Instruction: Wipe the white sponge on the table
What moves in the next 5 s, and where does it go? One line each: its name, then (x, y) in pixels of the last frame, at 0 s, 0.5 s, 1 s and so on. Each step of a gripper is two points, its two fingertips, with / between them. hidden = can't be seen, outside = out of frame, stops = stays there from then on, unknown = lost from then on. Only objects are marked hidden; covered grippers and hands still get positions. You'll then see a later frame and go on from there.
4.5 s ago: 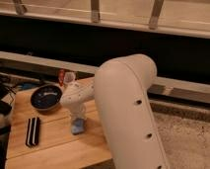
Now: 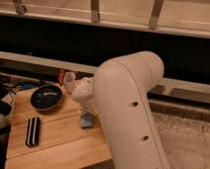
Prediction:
blue-grey sponge: (87, 121) (87, 120) (87, 120) (81, 118) (81, 119) (80, 121) (80, 122) (79, 124) (79, 125) (78, 126) (77, 128)
robot's right gripper: (88, 115)/(91, 114) (89, 115)/(91, 114) (89, 114)/(91, 114) (82, 111)/(85, 110) (78, 113)/(81, 112) (88, 118)/(90, 118) (85, 118)/(87, 117) (87, 118)/(89, 118) (83, 117)/(86, 117) (82, 120)/(84, 119) (74, 123)/(77, 123)

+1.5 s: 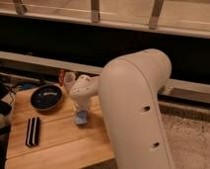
blue-grey sponge: (81, 118) (81, 119) (80, 121) (80, 122) (79, 124) (79, 125) (78, 126) (77, 128) stops
robot's right gripper: (82, 111)/(85, 110) (78, 113)/(81, 112) (88, 118)/(90, 118) (85, 118)/(87, 117) (87, 118)/(89, 118) (83, 117)/(86, 117) (82, 120)/(84, 119) (74, 123)/(77, 123) stops

